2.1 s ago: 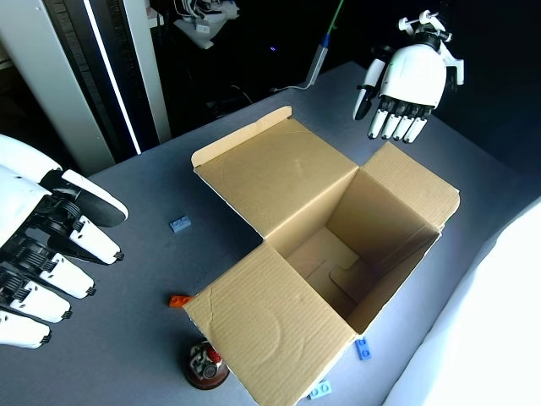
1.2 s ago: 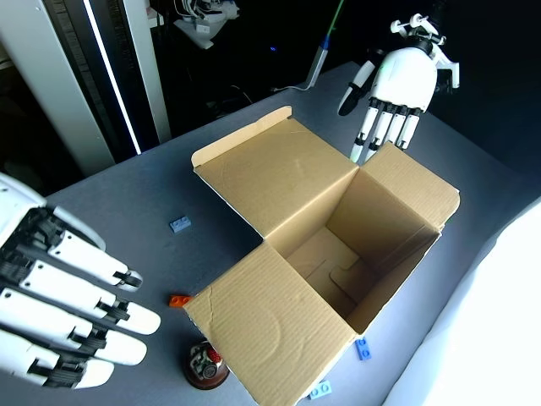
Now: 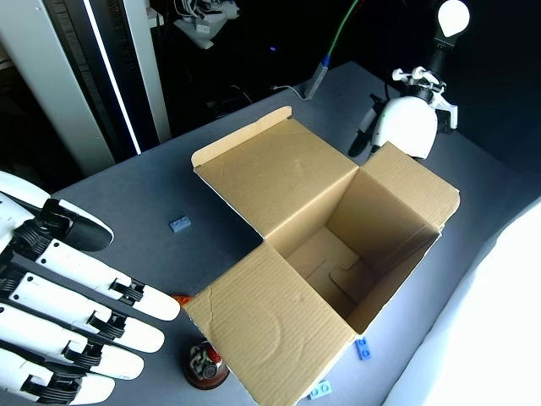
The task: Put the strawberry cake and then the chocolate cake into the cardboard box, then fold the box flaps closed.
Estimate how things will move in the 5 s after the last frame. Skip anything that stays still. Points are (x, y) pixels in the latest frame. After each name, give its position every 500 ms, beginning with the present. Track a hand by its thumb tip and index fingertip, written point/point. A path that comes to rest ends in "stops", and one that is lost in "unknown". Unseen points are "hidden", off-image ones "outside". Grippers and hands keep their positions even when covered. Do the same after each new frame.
red and cream strawberry cake: hidden hidden hidden hidden hidden hidden hidden hidden (392, 140) (406, 128) (424, 120)
left robot hand: (112, 239)/(178, 311) (107, 248)/(180, 310) (106, 248)/(180, 310) (109, 246)/(185, 304) (108, 247)/(185, 303) (109, 246)/(184, 304) stops
right robot hand: (351, 156)/(363, 189) (368, 167)/(375, 201) (372, 180)/(376, 210) (373, 188)/(376, 215) (375, 191)/(377, 215) (375, 185)/(377, 209) (373, 172)/(378, 197) (372, 156)/(380, 179) (374, 142)/(387, 162) (390, 125)/(402, 147) (407, 119)/(422, 138)

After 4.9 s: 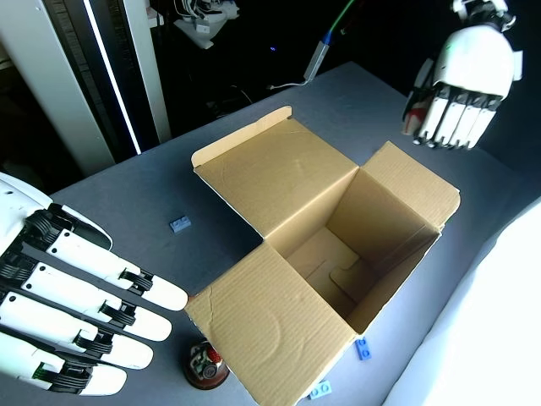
red and cream strawberry cake: (422, 121) (430, 118) (423, 125) (399, 141) (376, 156) (353, 186) (331, 226) (315, 257) (323, 256) (332, 255) (335, 255)
left robot hand: (111, 244)/(186, 302) (112, 243)/(188, 300) (113, 243)/(188, 300) (114, 242)/(188, 301) (115, 241)/(188, 301) (115, 254)/(186, 320) (114, 276)/(183, 351) (120, 294)/(185, 378) (151, 299)/(211, 385) (181, 304)/(237, 393) (197, 311)/(247, 394)
right robot hand: (405, 119)/(419, 139) (413, 119)/(428, 137) (405, 123)/(417, 145) (380, 134)/(382, 157) (356, 145)/(347, 170) (343, 160)/(326, 195) (339, 178)/(314, 228) (341, 187)/(315, 249) (365, 157)/(366, 223) (390, 126)/(416, 197) (396, 112)/(432, 182)

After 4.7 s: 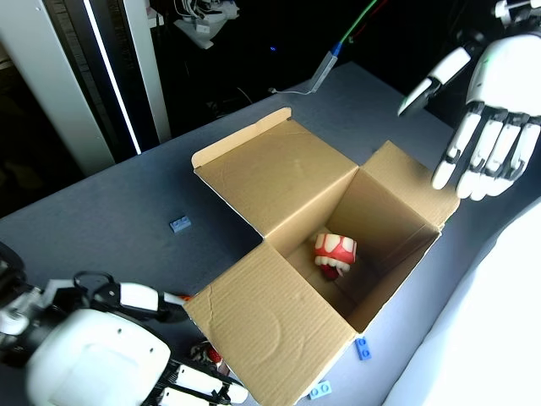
brown chocolate cake: (206, 365) (206, 365) (206, 365) (201, 358) (186, 367) (160, 393) (210, 368) hidden hidden hidden hidden
left robot hand: (194, 306)/(247, 396) (200, 315)/(248, 392) (206, 323)/(249, 389) (203, 326)/(233, 376) (191, 337)/(210, 384) (168, 366)/(187, 401) (215, 332)/(251, 378) (301, 240)/(354, 280) (343, 203)/(383, 219) (338, 217)/(377, 232) (320, 220)/(365, 261)
right robot hand: (400, 114)/(436, 187) (394, 111)/(430, 178) (388, 108)/(423, 170) (376, 109)/(409, 162) (365, 112)/(397, 158) (357, 119)/(384, 160) (349, 125)/(371, 165) (344, 127)/(363, 169) (341, 130)/(362, 172) (338, 133)/(358, 175) (345, 132)/(370, 173)

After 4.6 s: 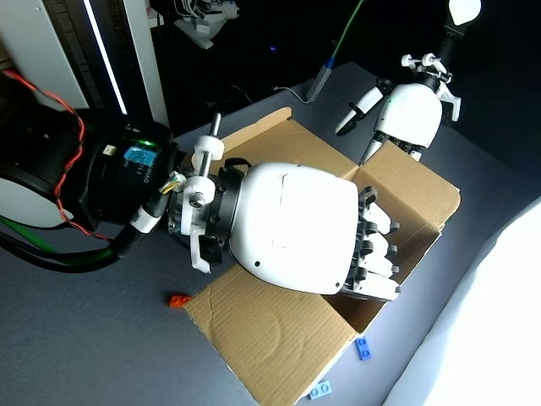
left robot hand: (336, 222)/(375, 237) (316, 220)/(362, 266) (297, 219)/(349, 296) (278, 217)/(336, 326) (201, 291)/(228, 371) (156, 325)/(167, 396) (160, 316)/(190, 398) (157, 314)/(190, 389) (178, 287)/(209, 369) (190, 285)/(224, 355) (199, 296)/(231, 359)
right robot hand: (337, 134)/(357, 176) (347, 132)/(373, 173) (358, 130)/(389, 169) (368, 129)/(406, 166) (380, 124)/(411, 162) (388, 120)/(414, 159) (382, 112)/(411, 162) (359, 109)/(382, 166) (345, 119)/(364, 177) (331, 127)/(349, 185) (322, 134)/(340, 194)

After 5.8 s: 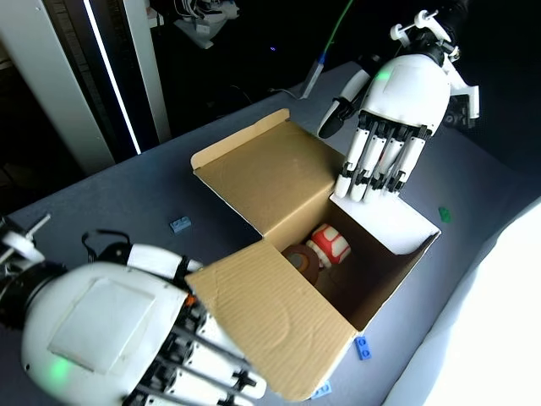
cardboard box: (312, 251) (322, 234) (323, 231) (323, 231) (323, 231) (323, 231) (323, 231) (322, 229) (323, 224) (335, 226) (352, 247)
left robot hand: (226, 282)/(265, 388) (270, 202)/(326, 275) (279, 187)/(317, 241) (282, 188)/(315, 240) (281, 189)/(314, 241) (269, 199)/(302, 253) (223, 219)/(270, 295) (181, 246)/(212, 338) (188, 240)/(220, 329) (189, 242)/(221, 327) (192, 239)/(224, 325)
right robot hand: (320, 137)/(339, 196) (367, 125)/(397, 184) (375, 119)/(399, 175) (360, 120)/(377, 172) (334, 110)/(346, 158) (310, 103)/(319, 141) (294, 97)/(305, 134) (278, 88)/(291, 121) (277, 79)/(298, 106) (299, 71)/(320, 107) (331, 76)/(350, 139)

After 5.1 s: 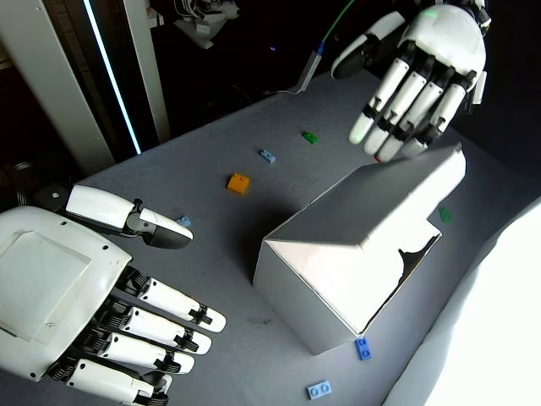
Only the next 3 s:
cardboard box: (353, 250) (349, 257) stops
left robot hand: (192, 239)/(224, 325) (191, 240)/(223, 326) (193, 237)/(225, 324) (192, 239)/(221, 324) (192, 236)/(202, 315) (188, 250)/(178, 303) (188, 235)/(178, 276)
right robot hand: (334, 76)/(353, 142) (335, 120)/(362, 185) (338, 147)/(366, 209) (347, 137)/(376, 199) (372, 117)/(399, 173) (353, 105)/(375, 131) (355, 90)/(370, 111)

